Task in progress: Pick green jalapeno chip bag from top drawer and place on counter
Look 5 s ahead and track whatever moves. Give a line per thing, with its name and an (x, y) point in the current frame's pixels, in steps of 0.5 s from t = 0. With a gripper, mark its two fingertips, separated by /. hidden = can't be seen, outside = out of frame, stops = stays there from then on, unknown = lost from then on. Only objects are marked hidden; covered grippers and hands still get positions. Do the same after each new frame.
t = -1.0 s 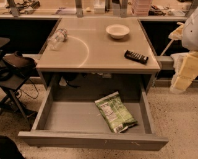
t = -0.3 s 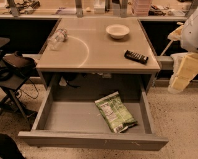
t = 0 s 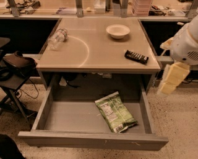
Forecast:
robot gripper: (161, 95)/(162, 85) (149, 103)/(151, 94) (143, 110)/(144, 101) (139, 116)/(140, 106) (120, 120)/(122, 111) (103, 123)/(106, 113) (106, 123)/(108, 112) (108, 122)/(110, 111) (108, 121)/(117, 105) (107, 124)/(119, 105) (107, 122)/(118, 104)

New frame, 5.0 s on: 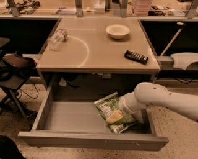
green jalapeno chip bag: (115, 113) (116, 113) (118, 110) (130, 93) (128, 69) (119, 41) (110, 14) (106, 16) (96, 20) (99, 31) (100, 38)
robot gripper: (107, 122)/(118, 104) (110, 117)/(117, 105) (114, 111)/(117, 106) (126, 93)/(129, 87) (124, 68)/(126, 62) (114, 39)/(117, 35) (105, 11)/(107, 7) (102, 12)/(105, 8) (93, 18)/(95, 14) (96, 29)/(98, 26) (98, 36)/(100, 33)

